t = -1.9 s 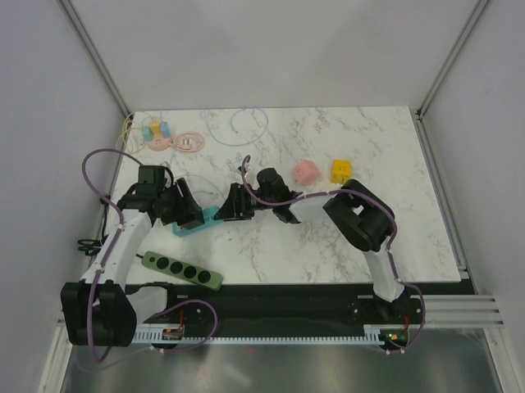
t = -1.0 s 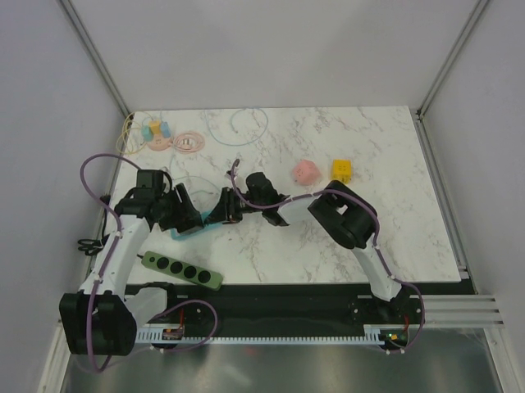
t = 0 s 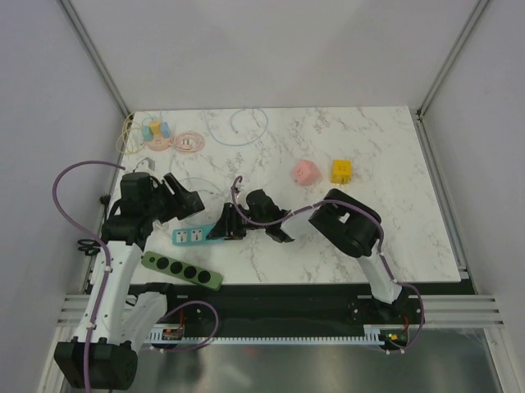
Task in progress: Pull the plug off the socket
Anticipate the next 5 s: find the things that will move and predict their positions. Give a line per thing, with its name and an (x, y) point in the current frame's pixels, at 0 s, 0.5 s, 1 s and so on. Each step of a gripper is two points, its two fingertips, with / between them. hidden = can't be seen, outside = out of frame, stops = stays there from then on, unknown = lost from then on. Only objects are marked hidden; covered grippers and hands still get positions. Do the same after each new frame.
black cube adapter: (191, 203) (206, 196) (247, 190) (283, 184) (286, 193) stops
robot's left gripper: (181, 206)/(195, 197) (196, 197)/(211, 189) (245, 182)/(262, 177) (274, 183)/(291, 181) (276, 185)/(300, 183) (231, 156)/(254, 148) (182, 157)/(200, 145) (177, 142)/(191, 130) (177, 145)/(192, 131) (180, 145)/(190, 136) (182, 151)/(189, 145)
robot's right gripper: (208, 238)/(215, 239) (232, 226)/(251, 220) (295, 200)/(318, 199) (308, 197)/(331, 199) (315, 202)/(338, 205) stops

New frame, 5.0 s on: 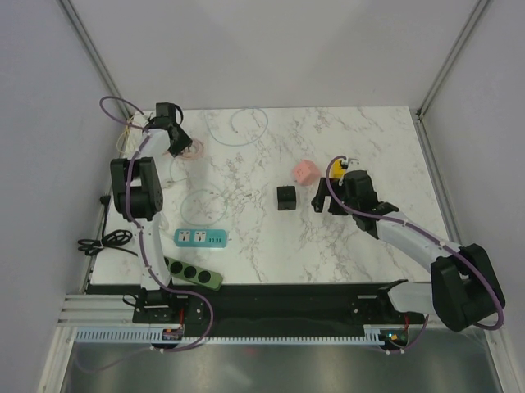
round pink socket: hidden (173, 169) hidden (177, 171) (177, 171) (177, 171) (181, 172) (203, 175) (209, 176) stops
blue plug: hidden hidden hidden (184, 165) (184, 165) (184, 165) (187, 165) (210, 169) (216, 170) hidden hidden
small yellow plug: hidden hidden hidden (175, 157) (175, 157) (175, 157) (178, 158) (203, 161) (209, 161) hidden (209, 161)
teal plug: hidden hidden hidden hidden (166, 161) (166, 161) (169, 162) (192, 164) (199, 165) stops
coiled pink cord: (189, 149) (197, 173) (201, 184) (202, 186) (202, 186) (202, 186) (205, 187) (225, 193) (231, 195) stops
robot's left gripper: (182, 152)/(189, 146) (189, 178)/(196, 174) (192, 187)/(209, 178) (163, 177)/(176, 161) (154, 173)/(162, 164) (149, 158)/(149, 158) (165, 157)/(165, 157) (194, 192)/(194, 192) (194, 183)/(194, 183) (203, 171)/(203, 171) (203, 173)/(203, 173)
robot's right gripper: (313, 202)/(337, 203) (314, 201)/(338, 202) (310, 206)/(333, 206) (306, 210)/(328, 210) (305, 210)/(327, 209) (304, 211)/(326, 209) (269, 199)/(291, 194) (234, 189)/(257, 182) (223, 179)/(240, 170) (213, 178)/(226, 165) (211, 176)/(221, 166)

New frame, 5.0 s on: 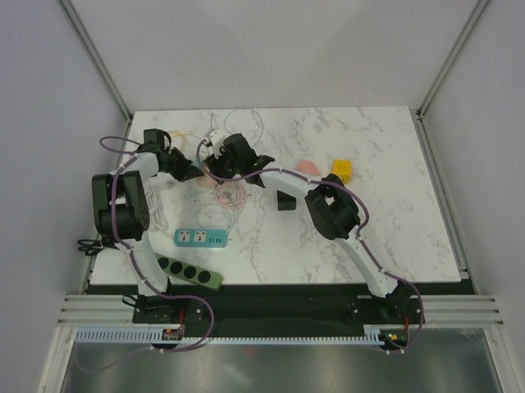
blue plug: hidden hidden hidden hidden hidden hidden hidden hidden (268, 171) (284, 178) (290, 181)
robot's right gripper: (211, 176)/(220, 166) (212, 175)/(220, 166) (213, 172)/(223, 166) (212, 176)/(222, 169) (214, 174)/(224, 169) (213, 178)/(222, 171) (197, 157)/(208, 152) (226, 165)/(236, 160) (258, 167)/(267, 162) (286, 175)/(298, 169) (284, 181)/(297, 174)

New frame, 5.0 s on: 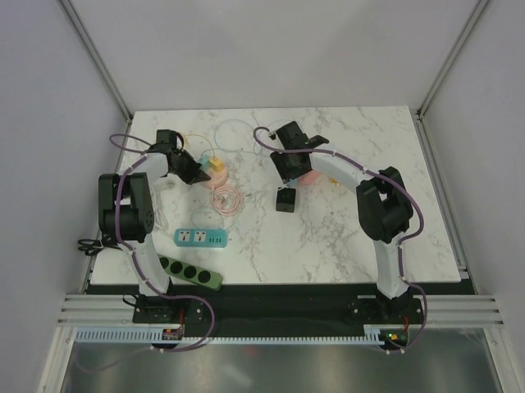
blue plug: (290, 181) hidden hidden (293, 169) stops
pink cube adapter: (308, 173) (317, 170) hidden (318, 169) stops
coiled pink cord: (227, 200) (227, 200) (227, 200) (227, 200) (227, 200) (226, 201) (226, 201) (224, 205) (224, 205) (223, 205) (220, 207)
robot's left gripper: (209, 177)/(209, 177) (199, 172)/(199, 172) (199, 173)/(199, 173) (200, 172)/(200, 172) (201, 172)/(201, 172) (201, 172)/(201, 172) (205, 172)/(205, 172) (210, 181)/(210, 181) stops
robot's right gripper: (284, 181)/(297, 175) (277, 178)/(298, 168) (227, 165)/(245, 153) (218, 172)/(230, 163) (213, 170)/(224, 162) (212, 166)/(218, 161) (212, 167)/(218, 163) (212, 172)/(218, 168) (207, 176)/(219, 168) (209, 172)/(216, 168) (209, 172)/(215, 168)

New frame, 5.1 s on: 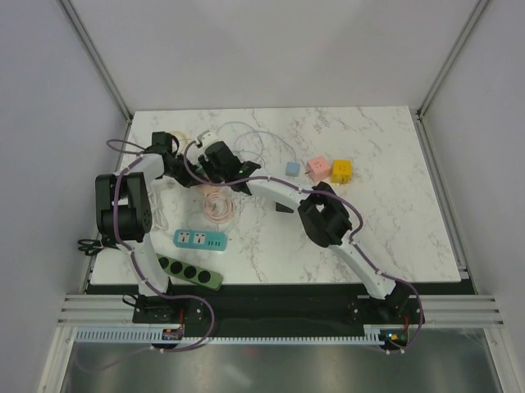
small yellow plug: hidden (214, 173) hidden hidden hidden (244, 165) (271, 151) (298, 149) hidden hidden hidden
robot's left gripper: (207, 181)/(207, 181) (208, 183)/(208, 183) (208, 184)/(208, 184) (208, 184)/(208, 184) (208, 183)/(208, 183) (208, 183)/(208, 183) (208, 183)/(208, 183) (208, 183)/(208, 183) (207, 177)/(207, 177) (206, 171)/(207, 170) (195, 170)/(195, 170)
robot's right gripper: (208, 174)/(215, 170) (210, 174)/(216, 171) (210, 178)/(216, 173) (212, 177)/(218, 173) (209, 177)/(216, 172) (228, 177)/(235, 173) (265, 167)/(272, 166) (303, 143)/(310, 143) (294, 175)/(300, 175) (296, 182)/(311, 181) (240, 171)/(261, 161)

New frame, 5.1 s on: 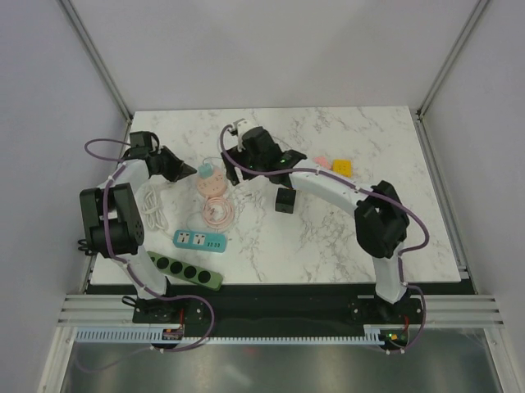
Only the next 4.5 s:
robot's left gripper: (195, 170)/(195, 170) (196, 175)/(196, 175) (199, 180)/(199, 180) (200, 180)/(200, 180) (202, 180)/(202, 180) (201, 180)/(201, 180) (201, 179)/(201, 179) (202, 183)/(202, 183) (205, 180)/(205, 180) (208, 181)/(208, 181)
robot's right gripper: (229, 175)/(250, 164) (206, 184)/(222, 174) (200, 176)/(216, 167) (198, 174)/(212, 167) (198, 172)/(210, 165) (198, 172)/(209, 165) (199, 170)/(210, 165) (202, 171)/(213, 165) (201, 171)/(213, 167) (208, 176)/(219, 171)

